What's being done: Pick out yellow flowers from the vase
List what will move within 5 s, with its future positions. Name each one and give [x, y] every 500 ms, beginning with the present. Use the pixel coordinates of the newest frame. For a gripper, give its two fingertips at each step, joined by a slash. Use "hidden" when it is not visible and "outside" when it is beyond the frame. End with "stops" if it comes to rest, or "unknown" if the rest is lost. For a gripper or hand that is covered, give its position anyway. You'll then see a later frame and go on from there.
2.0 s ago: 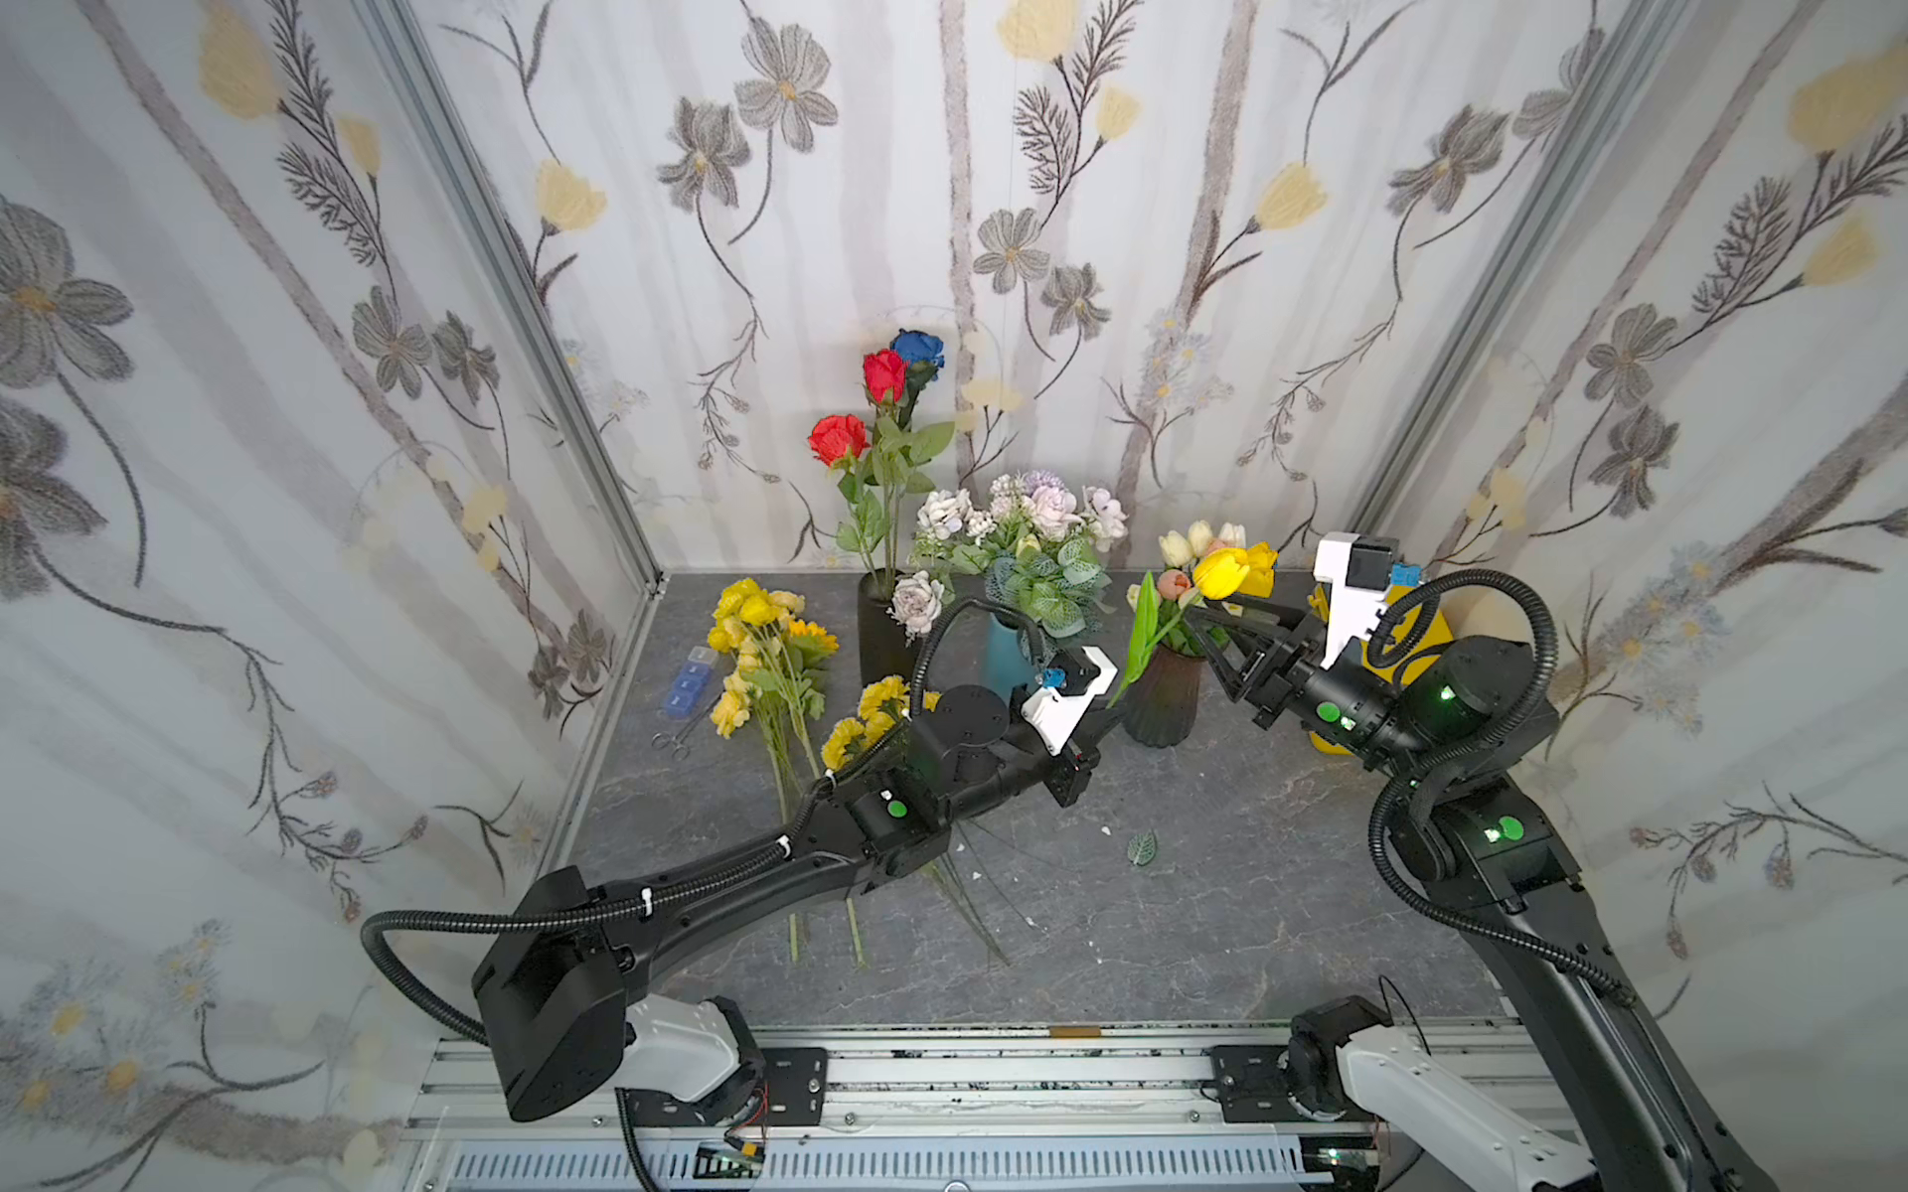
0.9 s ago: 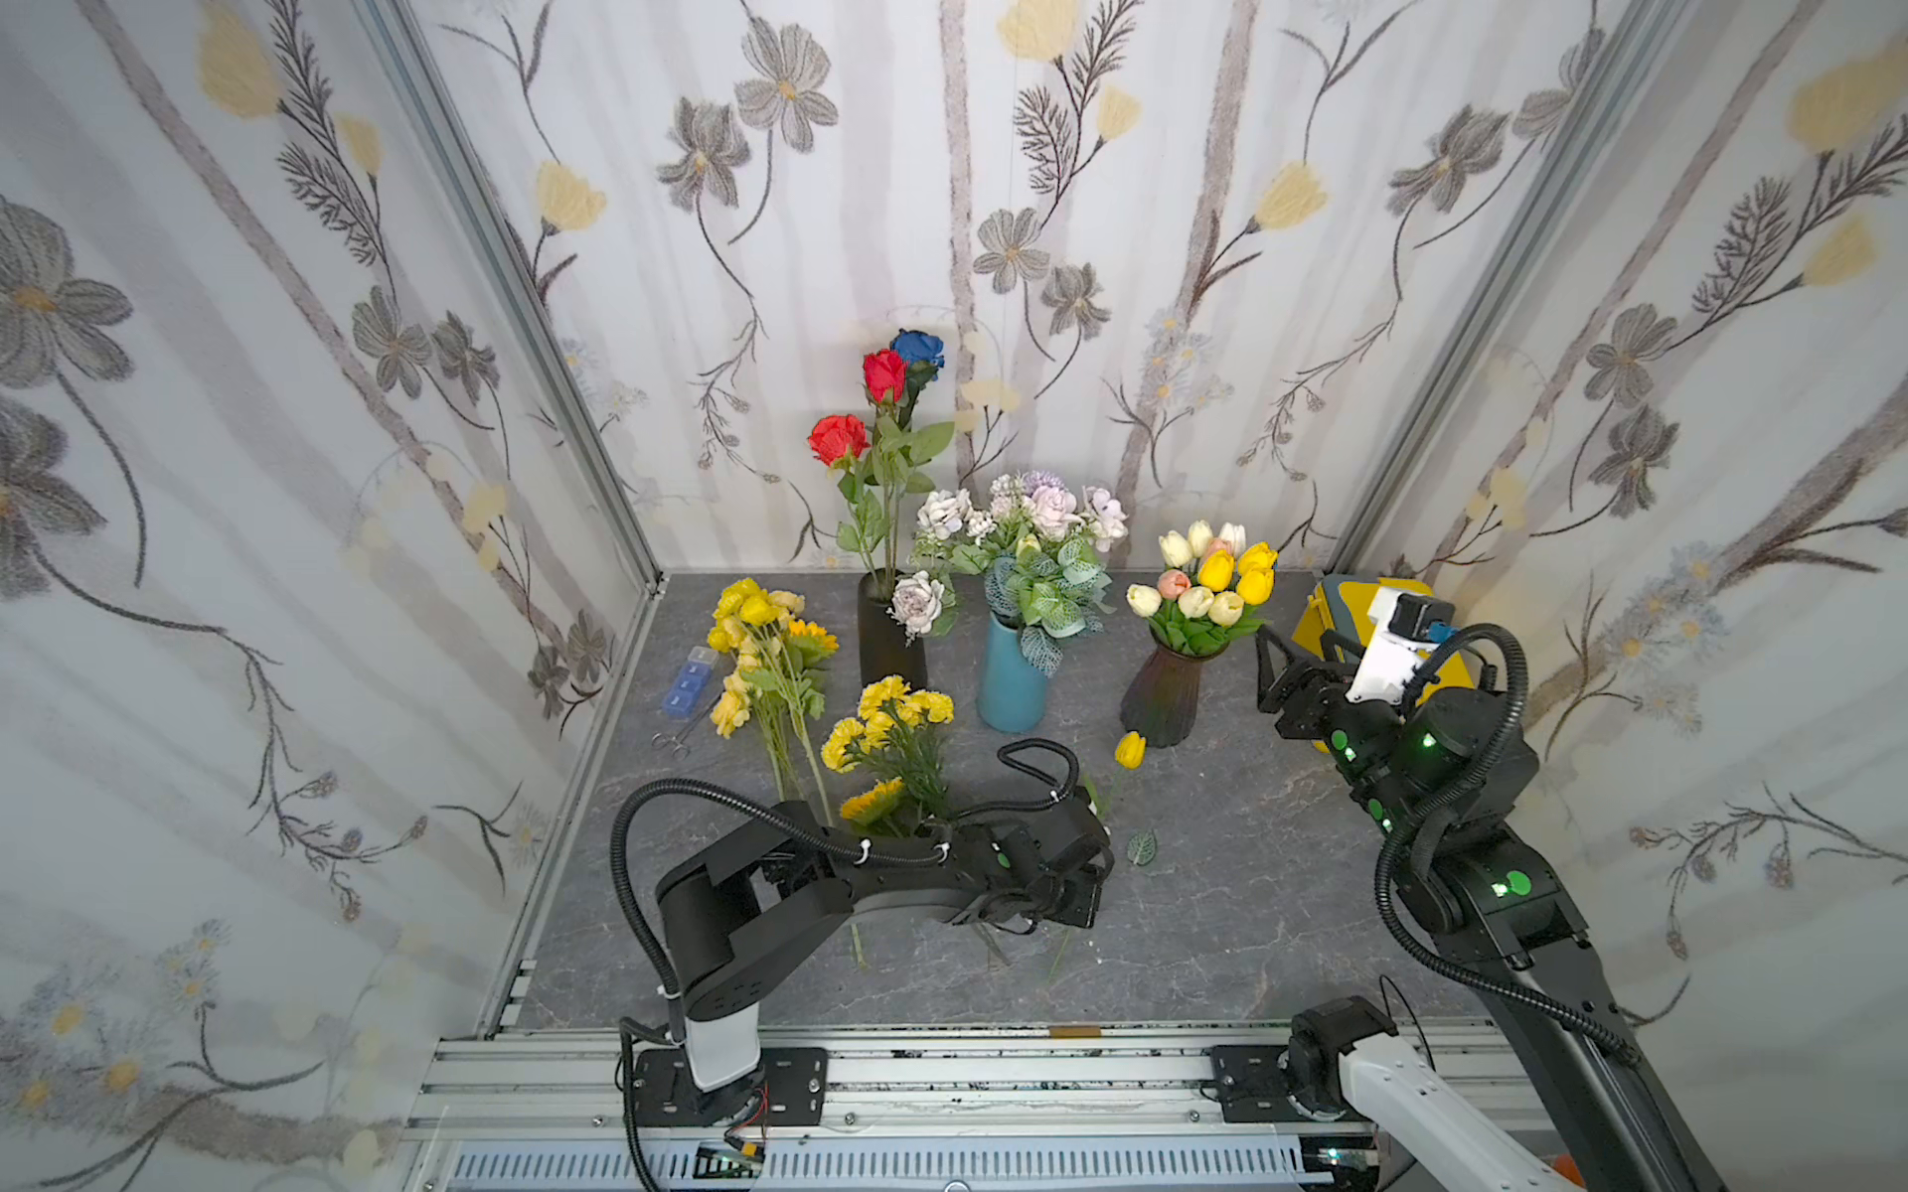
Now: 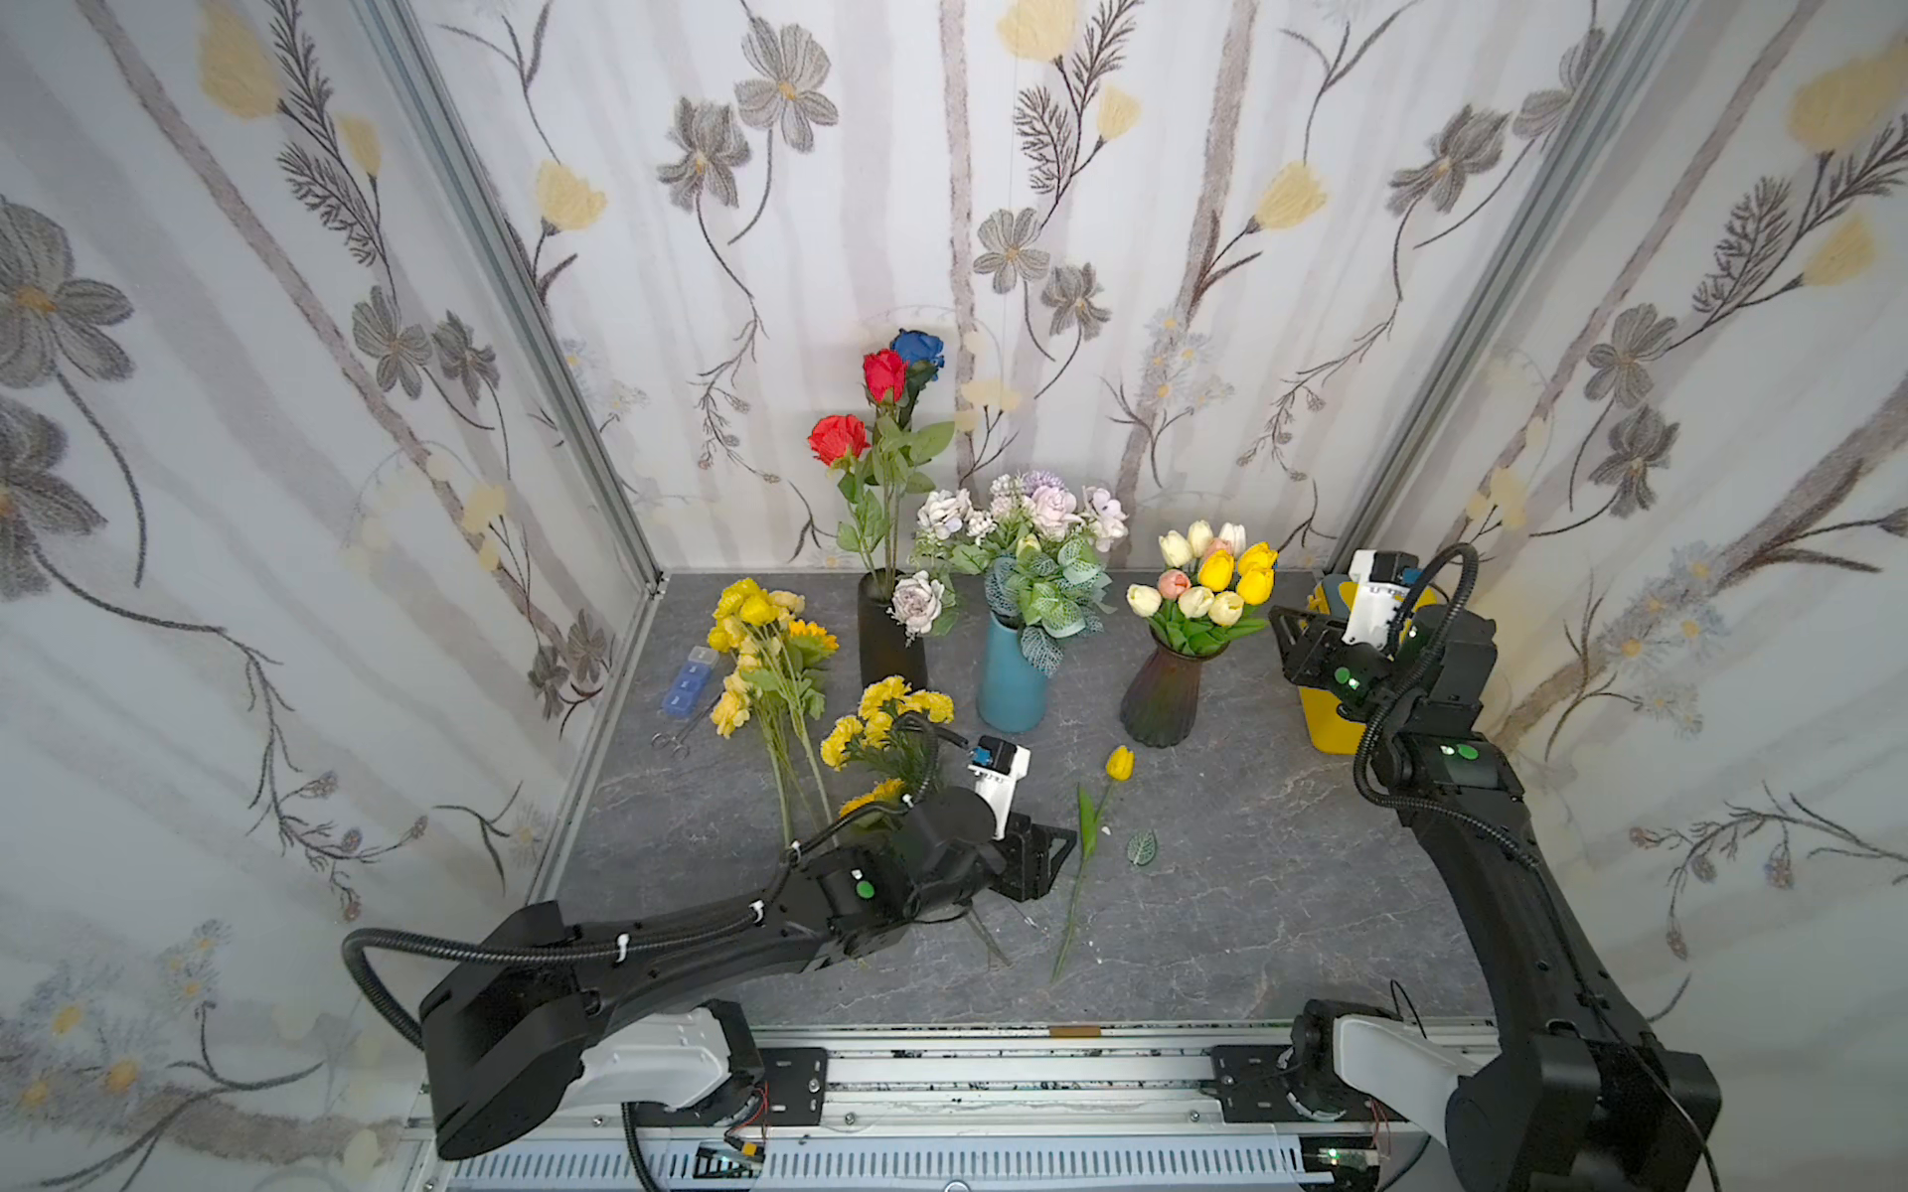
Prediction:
yellow tulip: [1225, 599] [1225, 599] [1225, 599] [1225, 596] [1225, 596] [1222, 599] [1250, 591] [1297, 562] [1318, 556] [1289, 568] [1231, 557]
left gripper: [1052, 825]/[1076, 837] [1002, 811]/[1029, 814] [996, 811]/[1022, 817] [996, 811]/[1022, 817] [996, 811]/[1022, 817] [996, 811]/[1022, 817] [996, 809]/[1022, 813] [1016, 763]/[1054, 782] [1110, 681]/[1154, 711] [1188, 637]/[1220, 659] [1169, 650]/[1185, 661]
right gripper: [1270, 611]/[1318, 587] [1243, 614]/[1279, 605] [1231, 617]/[1258, 602] [1234, 599]/[1255, 593] [1219, 602]/[1237, 593] [1228, 590]/[1240, 587] [1259, 575]/[1271, 573] [1309, 539]/[1323, 536] [1334, 527]/[1349, 522] [1321, 547]/[1345, 539] [1291, 565]/[1337, 552]

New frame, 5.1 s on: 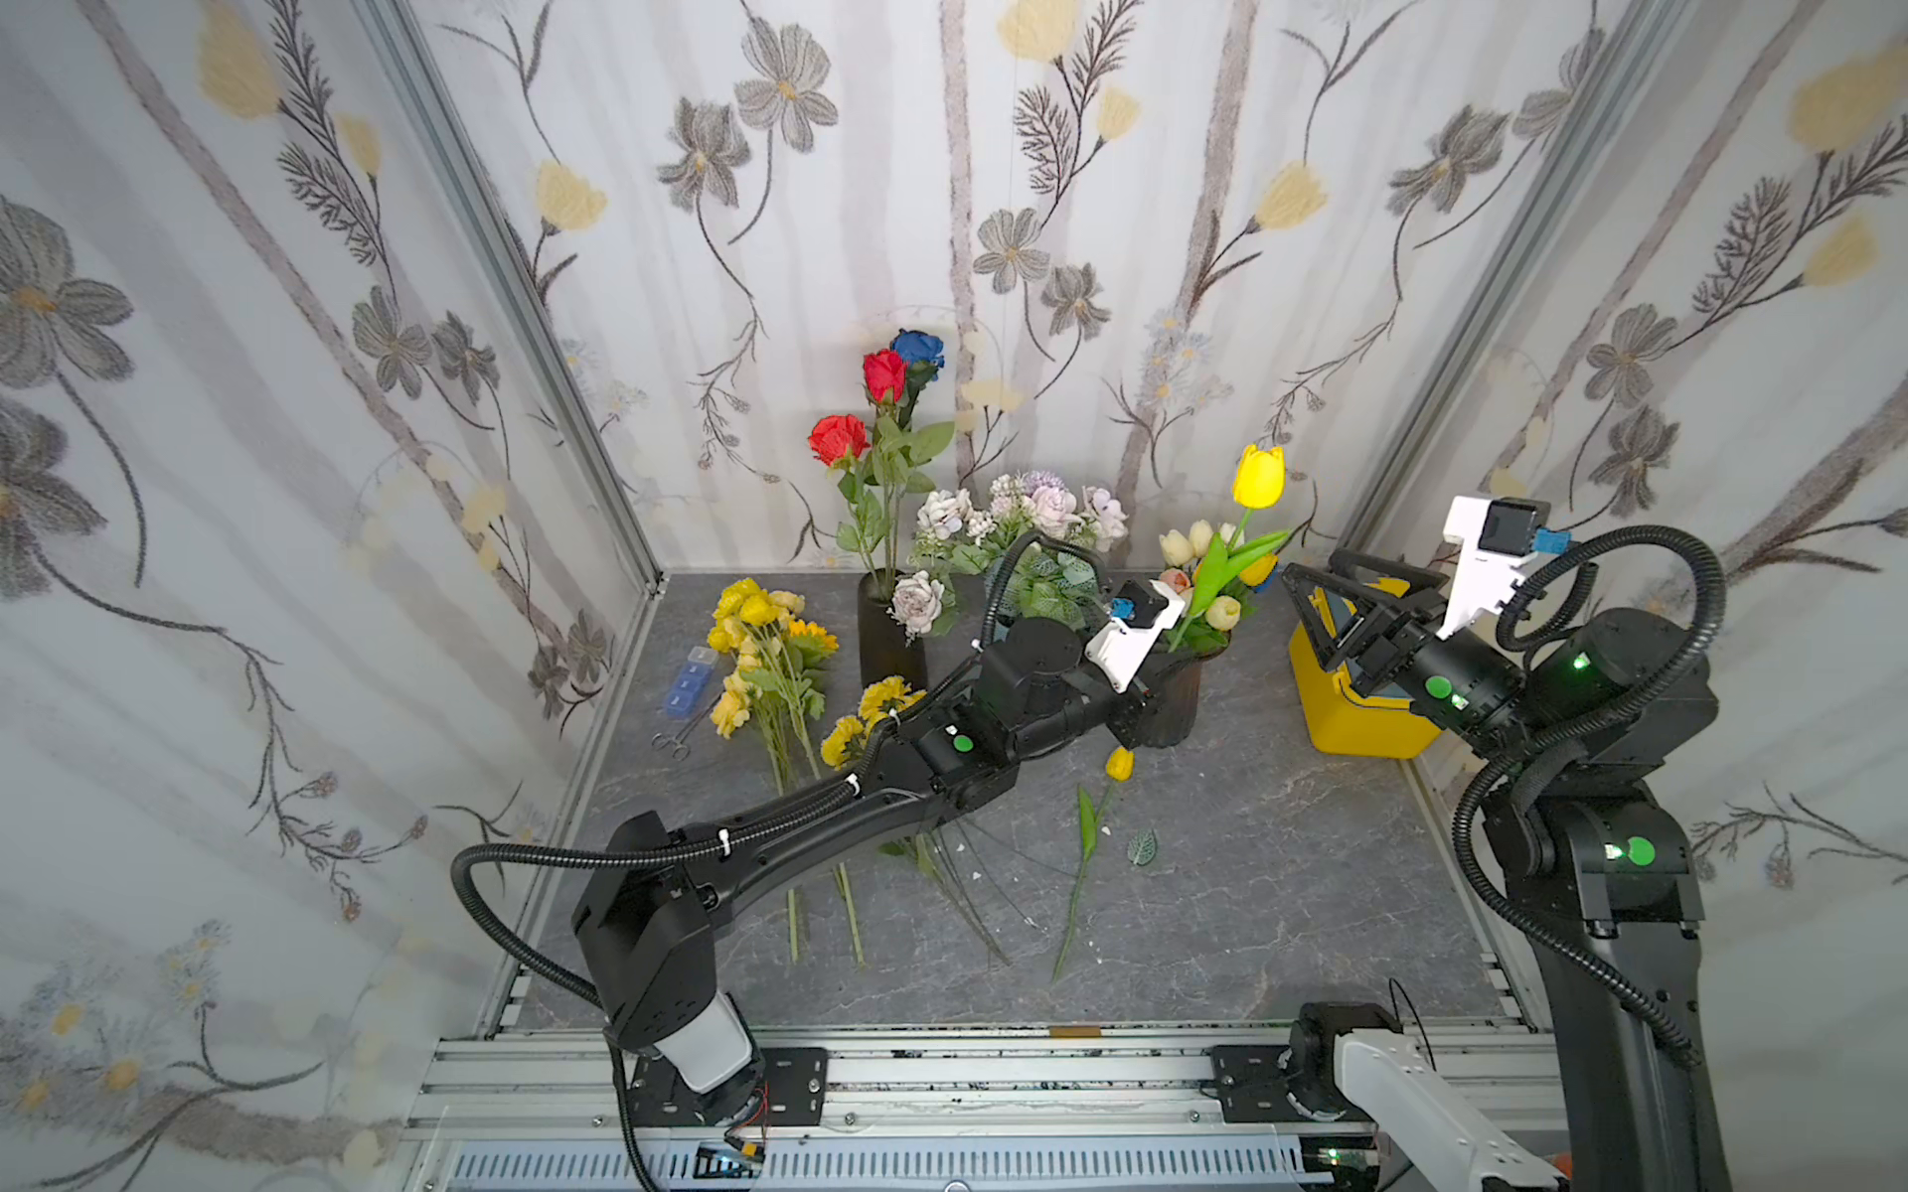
yellow tulip: [1219, 554] [1120, 698] [1074, 790] [1084, 818] stops
yellow tulip: [1225, 605] [1225, 605] [1225, 605] [1225, 605] [1225, 605] [1225, 605] [1224, 605] [1219, 605] [1234, 596] [1317, 560] [1364, 572]
left gripper: [1166, 653]/[1178, 662] [1078, 781]/[1088, 790] [1046, 854]/[1055, 864] [1068, 858]/[1080, 873] [1056, 840]/[1080, 863] [1036, 828]/[1062, 841] [1025, 822]/[1052, 831] [1022, 822]/[1049, 831] [1020, 822]/[1046, 831] [1017, 792]/[1049, 804] [1012, 726]/[1059, 759]
right gripper: [1285, 569]/[1336, 554] [1314, 604]/[1380, 599] [1321, 630]/[1387, 632] [1303, 639]/[1352, 643] [1285, 617]/[1329, 619] [1256, 606]/[1295, 597] [1237, 600]/[1265, 591] [1228, 602]/[1243, 593] [1240, 584]/[1252, 581] [1329, 541]/[1341, 538] [1385, 550]/[1401, 544]

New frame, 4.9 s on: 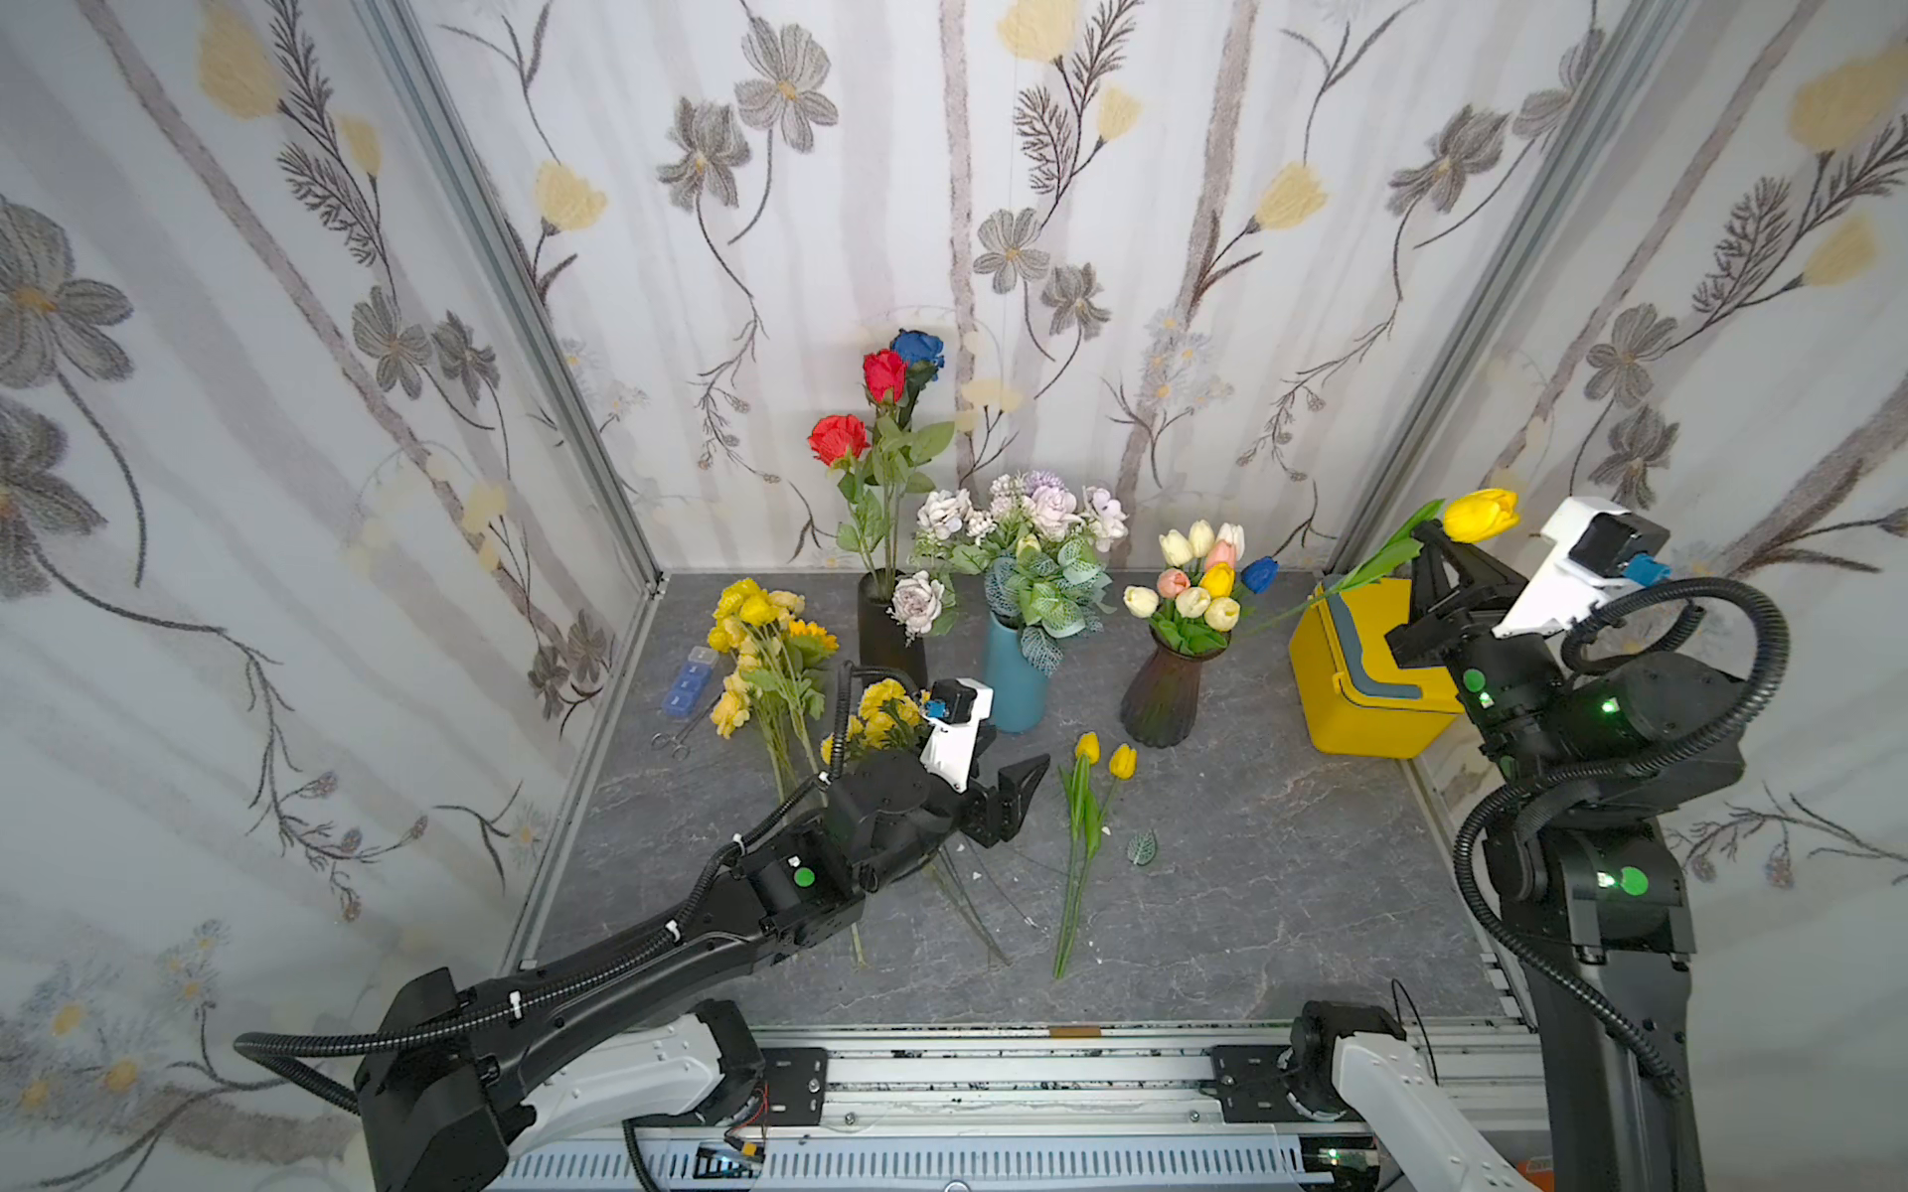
yellow tulip: [1398, 551] [1270, 629] [1167, 664] [1143, 660] [1103, 703] [1087, 795] [1092, 816] stops
left gripper: [1002, 733]/[1049, 760] [1040, 706]/[1085, 757] [1089, 716]/[1121, 750] [1085, 745]/[1099, 756] [1061, 795]/[1072, 804] [1056, 856]/[1065, 866] [1077, 851]/[1090, 871] [1070, 841]/[1088, 863] [1063, 832]/[1085, 849] [1055, 826]/[1078, 842] [1048, 822]/[1072, 837]
right gripper: [1416, 530]/[1431, 524] [1300, 605]/[1318, 599] [1179, 639]/[1196, 630] [1175, 634]/[1202, 620] [1226, 642]/[1280, 622] [1298, 638]/[1369, 636] [1285, 628]/[1342, 628] [1261, 621]/[1306, 618] [1237, 623]/[1275, 613] [1227, 623]/[1258, 612] [1221, 623]/[1247, 611]

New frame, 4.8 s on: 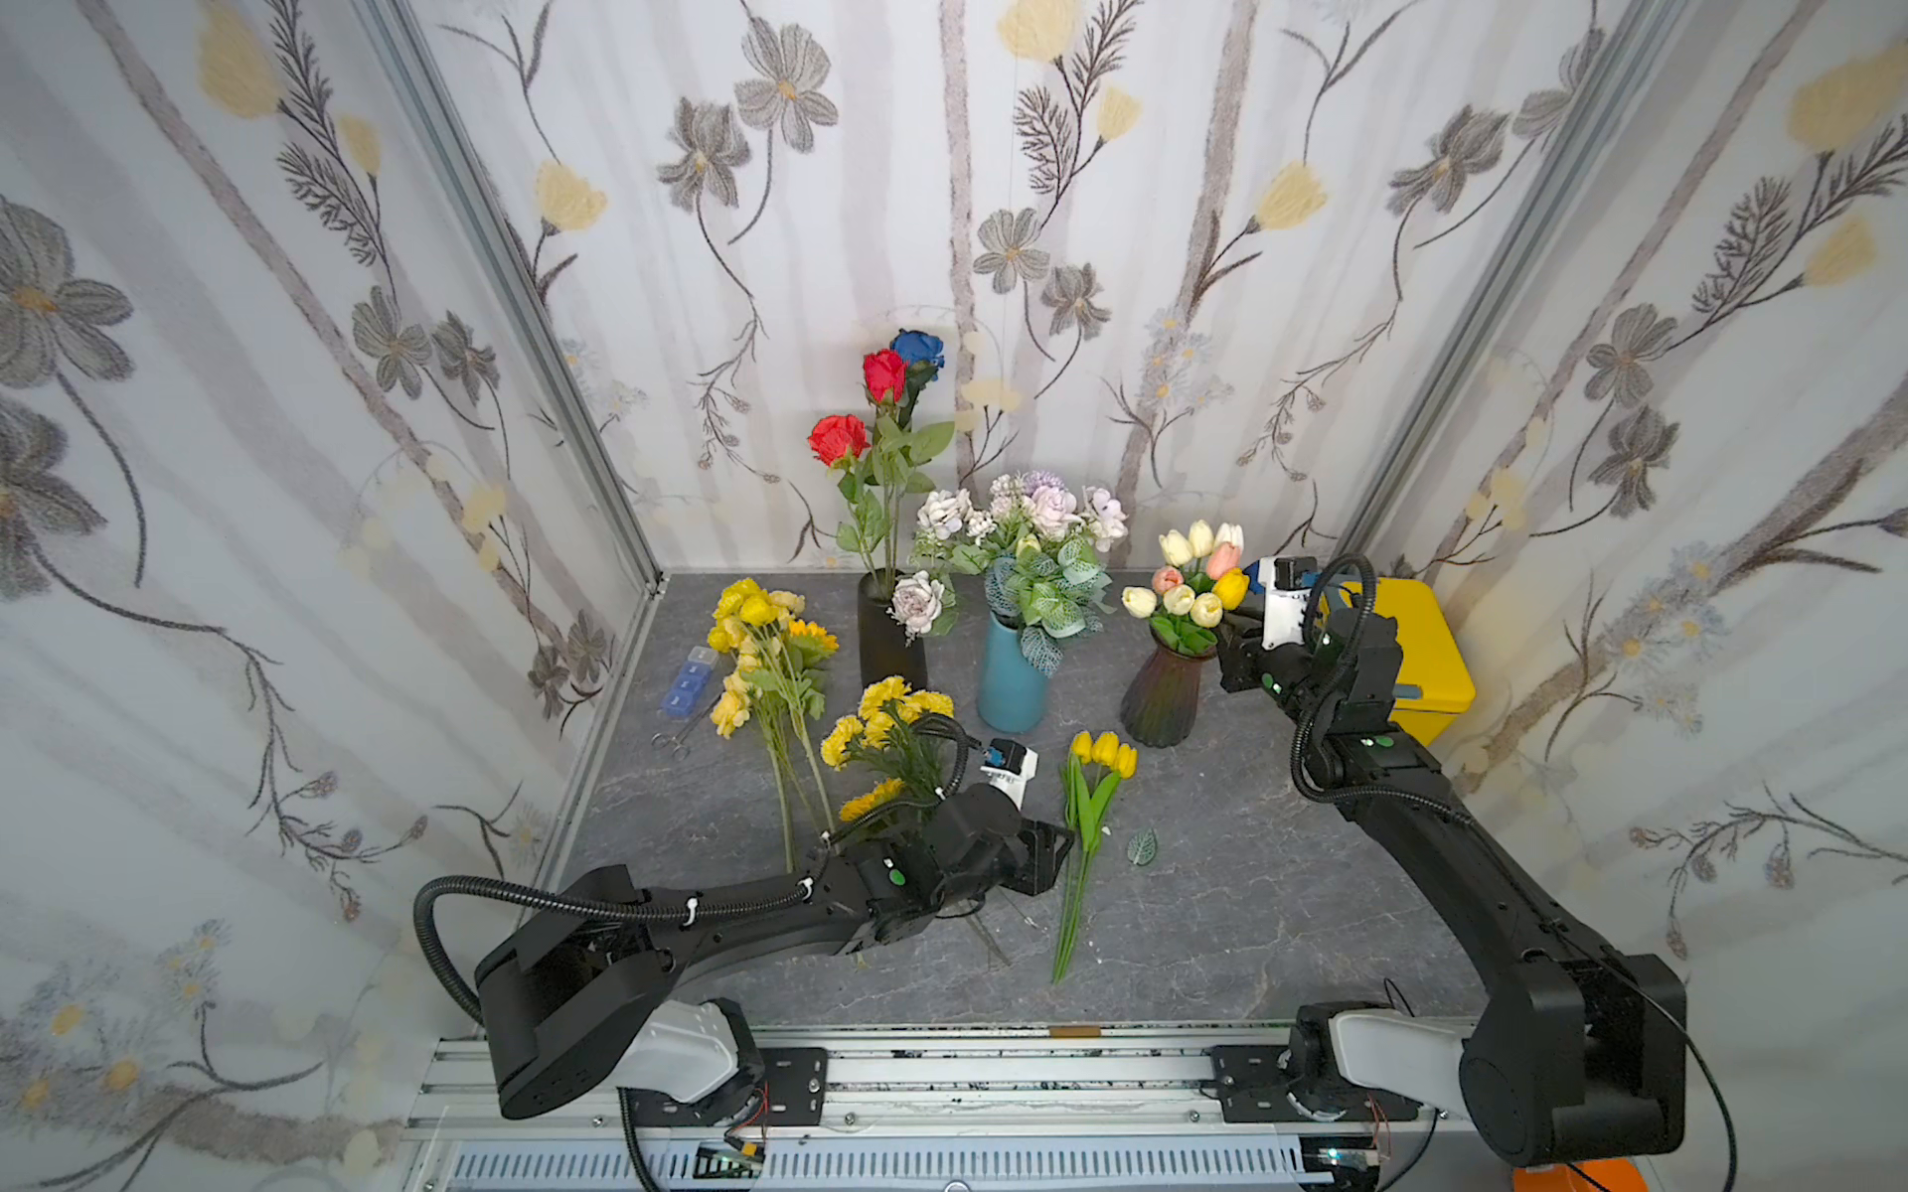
right gripper: [1219, 623]/[1246, 611] [1225, 623]/[1250, 612] [1230, 623]/[1254, 614] [1217, 620]/[1238, 611] [1221, 602]/[1241, 594] [1228, 590]/[1246, 581] [1237, 575]/[1252, 572] [1240, 572]/[1264, 578] [1229, 604]/[1257, 599] [1235, 622]/[1257, 604] [1251, 620]/[1265, 598]

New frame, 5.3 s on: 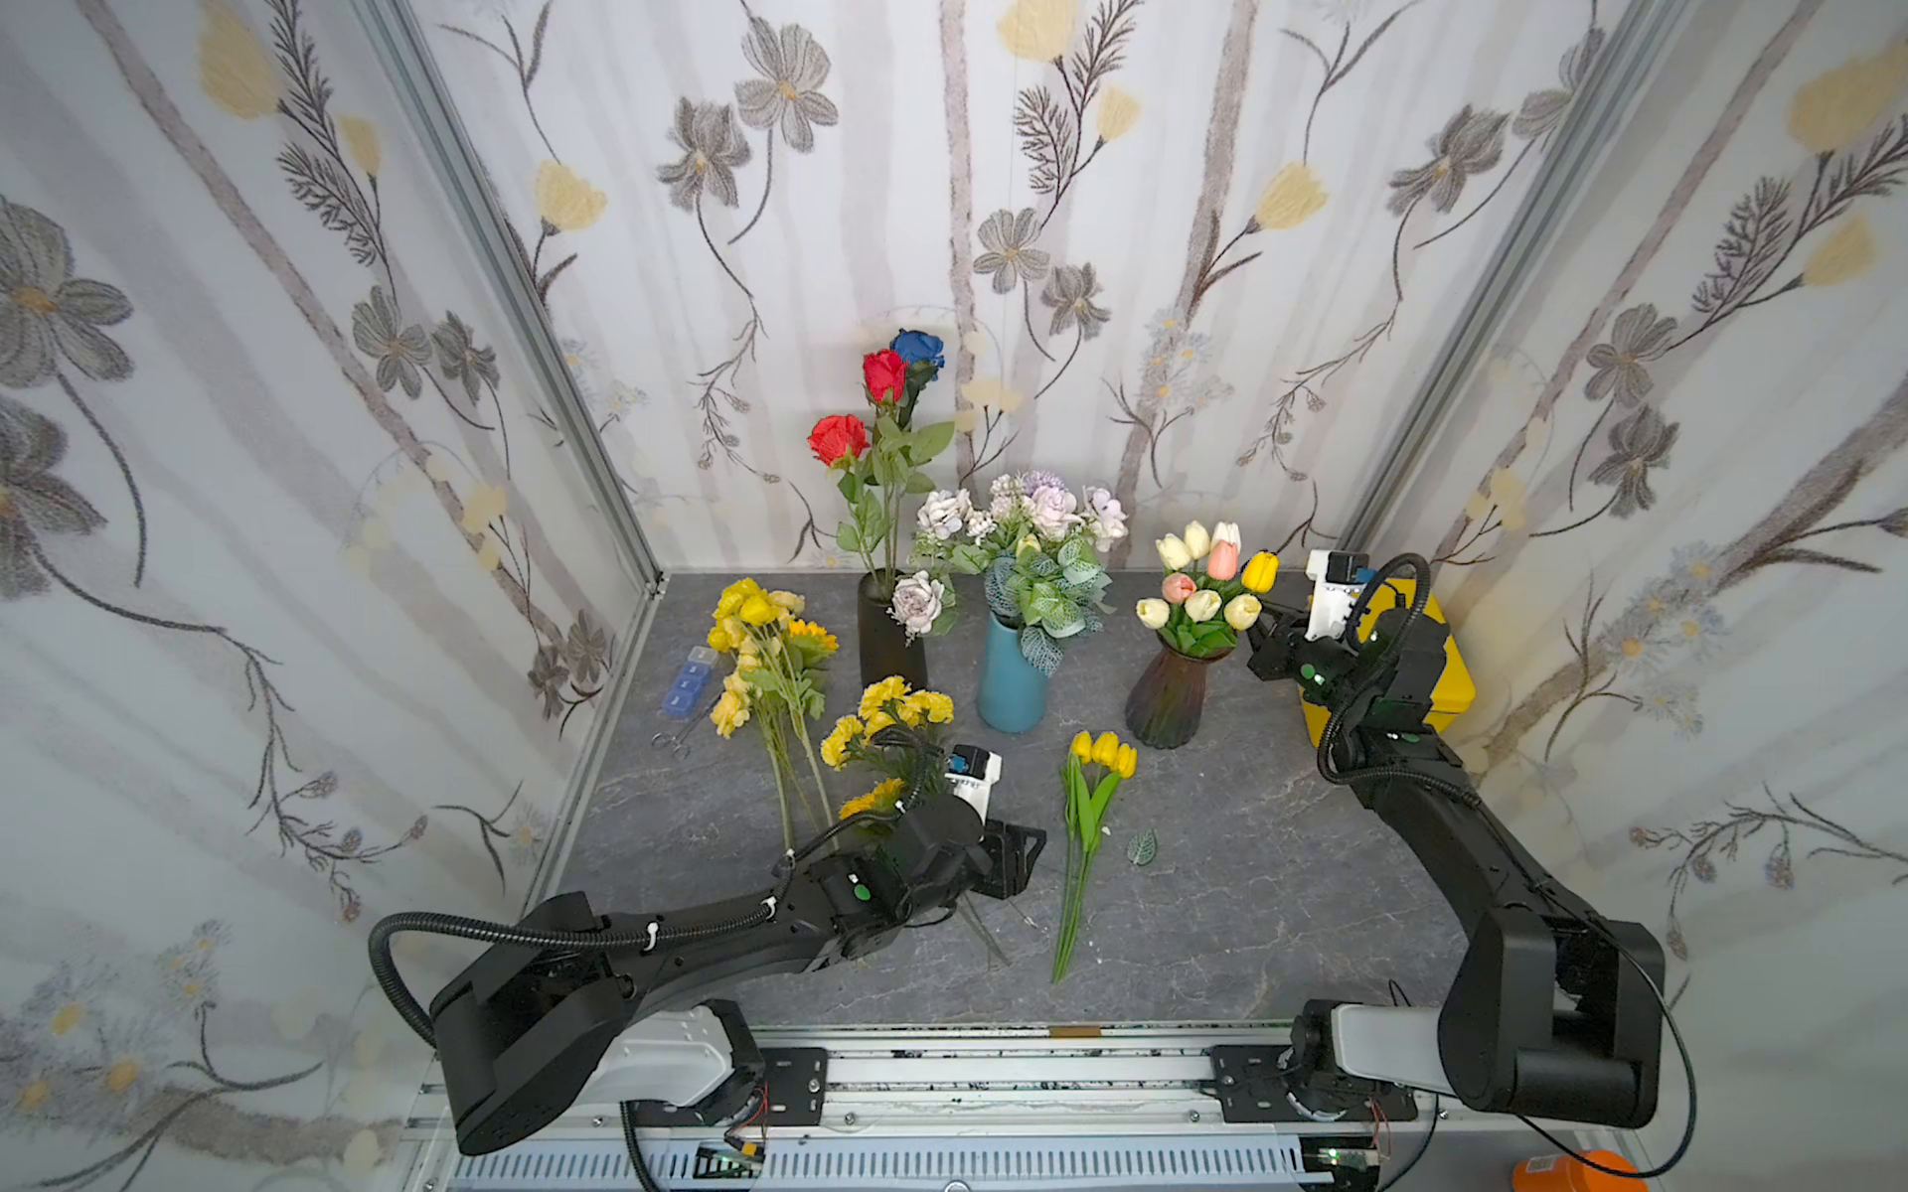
yellow tulip: [1231, 608] [1231, 608] [1231, 608] [1231, 608] [1230, 606] [1254, 599] [1296, 590] [1339, 580] [1387, 605] [1319, 692] [1235, 763]
left gripper: [1022, 822]/[1046, 834] [1022, 822]/[1046, 834] [1022, 822]/[1046, 834] [1022, 822]/[1046, 834] [1022, 822]/[1046, 834] [1019, 821]/[1044, 831] [1014, 817]/[1040, 826] [1009, 814]/[1035, 821] [999, 805]/[1028, 808] [971, 786]/[1017, 796] [951, 777]/[1008, 793]
right gripper: [1246, 620]/[1267, 605] [1255, 623]/[1273, 602] [1252, 623]/[1270, 602] [1254, 621]/[1270, 600] [1250, 609]/[1263, 595] [1270, 593]/[1283, 585] [1311, 578]/[1324, 571] [1351, 563]/[1366, 557] [1404, 580]/[1419, 574] [1342, 656]/[1357, 650] [1258, 719]/[1273, 713]

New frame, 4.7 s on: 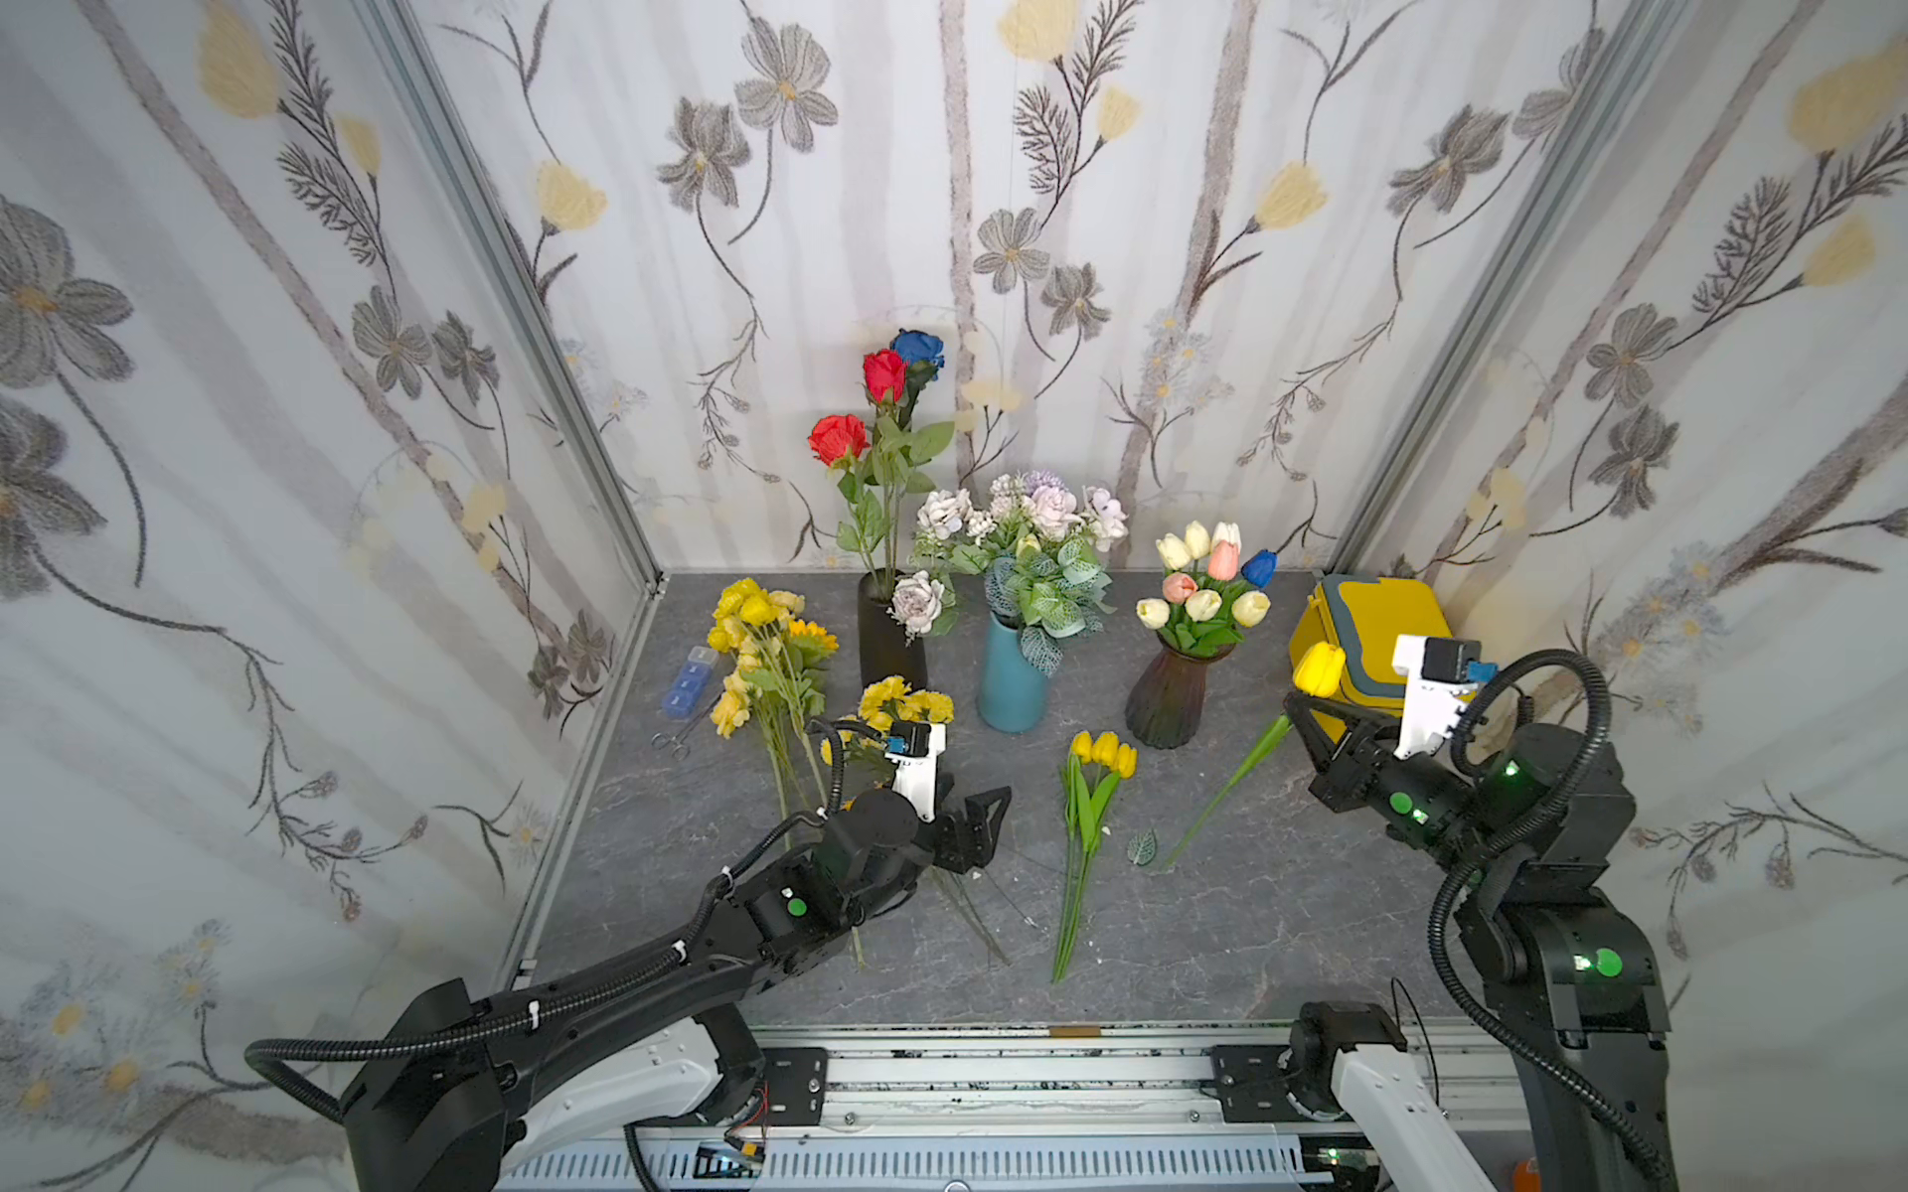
yellow tulip: [1264, 742] [1216, 776] [1168, 811] [1137, 834] stops
left gripper: [954, 775]/[1011, 790] [949, 778]/[1006, 795] [945, 782]/[1001, 801] [933, 770]/[982, 799] [910, 736]/[942, 784] [862, 706]/[887, 766] [746, 700]/[796, 748] [763, 728]/[799, 763] [778, 738]/[811, 771] stops
right gripper: [1288, 700]/[1303, 694] [1237, 732]/[1252, 725] [1187, 764]/[1202, 756] [1182, 767]/[1206, 763] [1246, 727]/[1291, 735] [1294, 704]/[1352, 707] [1277, 750]/[1311, 693] [1236, 776]/[1249, 719] [1223, 778]/[1237, 722] stops

